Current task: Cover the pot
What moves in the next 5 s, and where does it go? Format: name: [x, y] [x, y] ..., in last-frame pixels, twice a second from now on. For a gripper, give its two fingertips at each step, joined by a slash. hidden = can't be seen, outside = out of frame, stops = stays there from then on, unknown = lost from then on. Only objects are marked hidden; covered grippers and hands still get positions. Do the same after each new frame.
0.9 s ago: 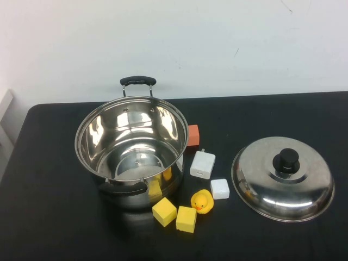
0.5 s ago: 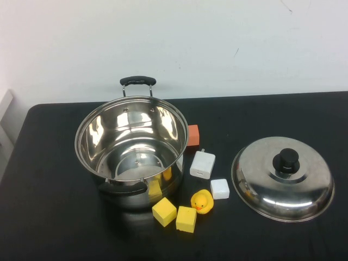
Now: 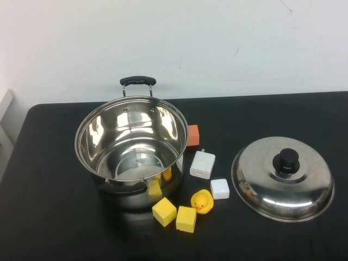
steel pot lid with black knob: [283, 179] [283, 179] [283, 179] [283, 179] [283, 179] [284, 179] [287, 178] [277, 143] [204, 113] [147, 121] [133, 134]
robot's right gripper: outside outside outside outside [282, 143]/[308, 135] [273, 170]/[296, 162] [278, 167]/[298, 162] [302, 135]/[320, 132] [206, 82]/[222, 73] [129, 100]/[143, 89] [121, 116]/[134, 106]

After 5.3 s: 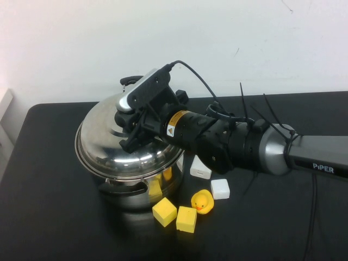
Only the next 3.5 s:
robot's right gripper: [121, 117]/[134, 106] [121, 117]/[134, 106] [120, 118]/[136, 106] [143, 76]/[151, 70] [235, 87]/[235, 87] outside outside outside

